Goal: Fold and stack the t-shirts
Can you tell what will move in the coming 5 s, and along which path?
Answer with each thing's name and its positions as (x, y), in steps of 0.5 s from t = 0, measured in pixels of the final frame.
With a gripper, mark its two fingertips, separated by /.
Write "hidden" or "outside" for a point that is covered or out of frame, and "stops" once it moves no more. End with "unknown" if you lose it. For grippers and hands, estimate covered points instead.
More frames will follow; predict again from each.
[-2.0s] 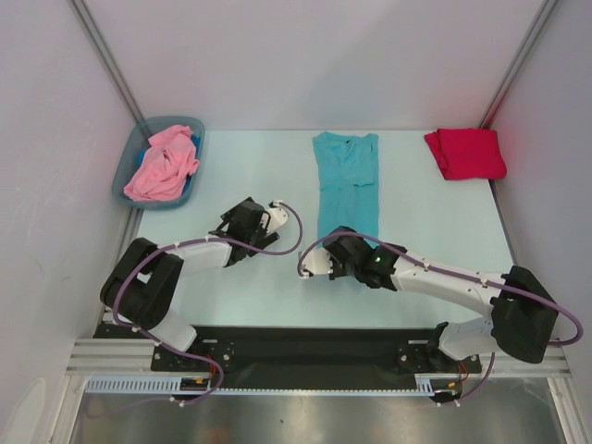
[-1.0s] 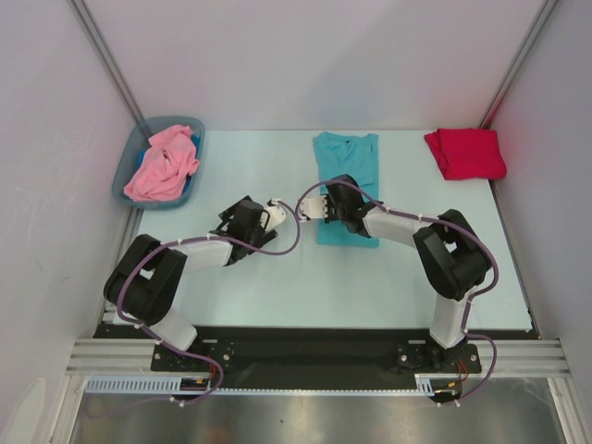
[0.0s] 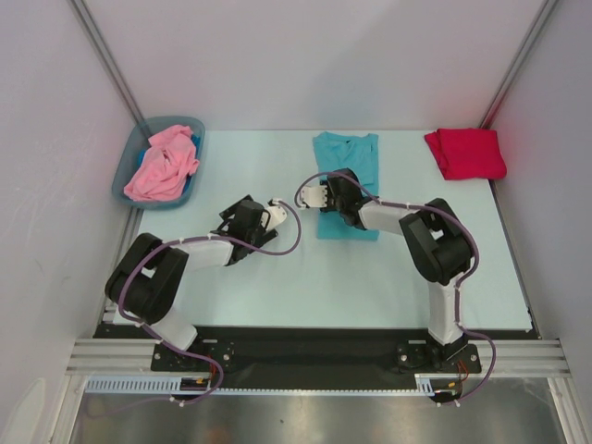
robot's left gripper: (233, 213)/(250, 235) (233, 212)/(251, 234) (233, 212)/(251, 234) (226, 211)/(245, 232) (219, 209)/(240, 227) stops
robot's right gripper: (344, 193)/(345, 182) (342, 182)/(346, 158) (346, 176)/(346, 176) (334, 191)/(334, 191) (335, 210)/(335, 210) (333, 194)/(333, 194) (331, 191)/(331, 191) (332, 184)/(332, 184) (332, 182)/(332, 182) (338, 176)/(338, 176) (350, 174)/(350, 174)

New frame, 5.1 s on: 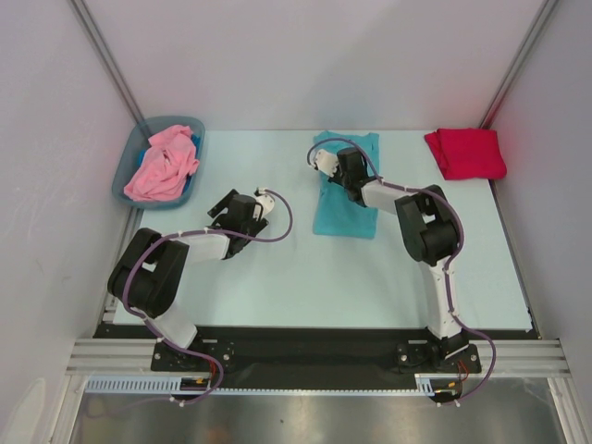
robot's right gripper: (352, 173)/(353, 171) (342, 197)/(352, 169) (345, 234)/(351, 206) (342, 265)/(344, 237) (341, 253)/(343, 227) (349, 238)/(353, 215) (351, 234)/(352, 226) (352, 233)/(352, 232) (348, 240)/(349, 224) (341, 242)/(341, 228) (342, 234)/(342, 234)

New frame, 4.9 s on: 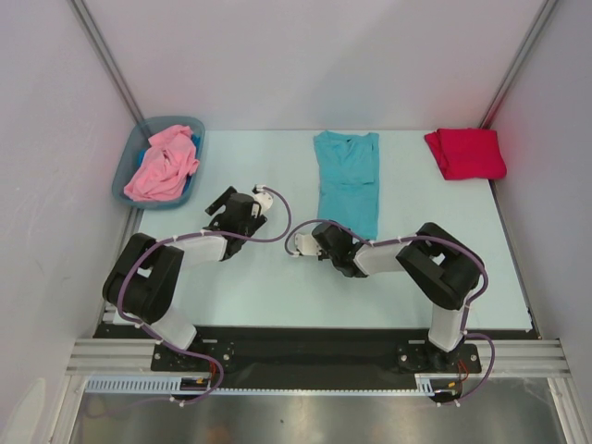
teal t-shirt: (348, 185) (349, 184) (350, 183) (350, 184) (350, 188) (349, 188) (348, 199) (343, 217) (342, 217) (342, 213) (342, 209)
robot's right gripper: (342, 234)/(342, 234) (343, 237)/(345, 215) (349, 231)/(351, 217) (353, 233)/(353, 233) (352, 236)/(352, 236) (350, 227)/(350, 227) (352, 228)/(352, 228) (348, 245)/(348, 245) (344, 232)/(344, 232) (344, 214)/(344, 214) (339, 199)/(339, 199)

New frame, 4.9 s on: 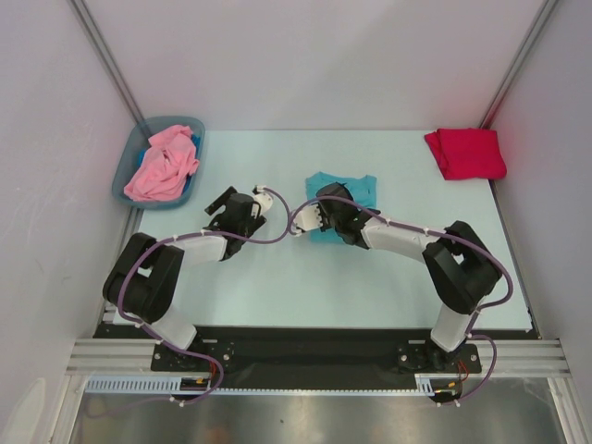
robot's left gripper: (216, 205)/(237, 224) (216, 206)/(237, 225) (216, 206)/(237, 225) (216, 206)/(237, 225) (216, 206)/(237, 225) (212, 203)/(234, 222) (207, 201)/(230, 218) (203, 198)/(227, 213) stops
robot's right gripper: (339, 199)/(339, 199) (338, 192)/(338, 192) (337, 188)/(337, 188) (338, 192)/(335, 170) (339, 174)/(339, 174) (343, 193)/(343, 193) (345, 189)/(345, 189) (344, 173)/(344, 173) (330, 180)/(330, 180) (335, 169)/(335, 169) (366, 165)/(366, 165)

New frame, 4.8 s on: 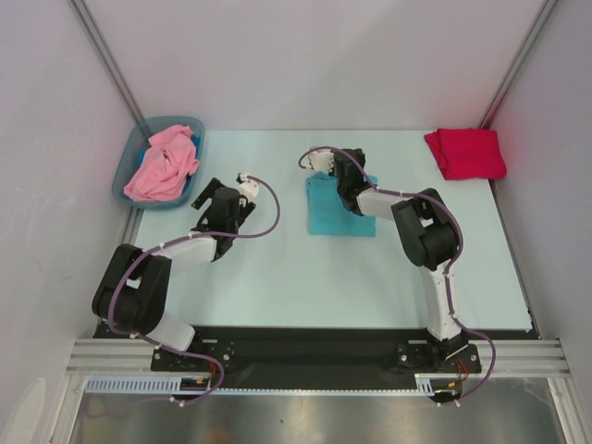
robot's right gripper: (358, 151)/(358, 151) (368, 184)/(368, 184) (368, 179)/(375, 155) (354, 181)/(374, 156) (359, 260)/(363, 230) (357, 264)/(355, 236) (345, 265)/(342, 238) (346, 256)/(344, 232) (344, 246)/(343, 222) (341, 239)/(339, 217) (341, 228)/(341, 213)

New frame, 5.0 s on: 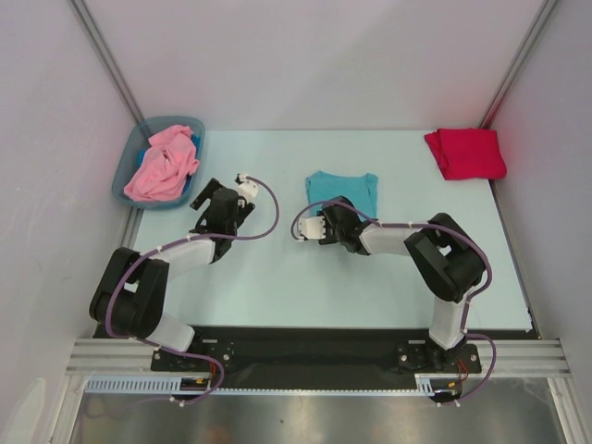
teal t-shirt: (342, 203) (348, 201) (371, 196) (408, 163) (443, 129) (472, 100) (489, 105) (482, 107) (470, 136) (472, 141) (471, 146)
robot's left gripper: (201, 196)/(226, 211) (201, 196)/(226, 211) (201, 196)/(226, 211) (201, 196)/(226, 211) (201, 196)/(226, 211) (194, 201)/(219, 217) (178, 205)/(206, 222) (178, 211)/(205, 229) (177, 211)/(204, 229) stops
robot's right gripper: (342, 227)/(341, 214) (347, 222)/(347, 222) (371, 192)/(371, 191) (413, 144)/(413, 144) (449, 107)/(450, 107) (483, 78)/(484, 77) (508, 85)/(508, 85) (498, 84)/(498, 83) (470, 143)/(470, 143) (484, 133)/(485, 132) (476, 157)/(477, 155)

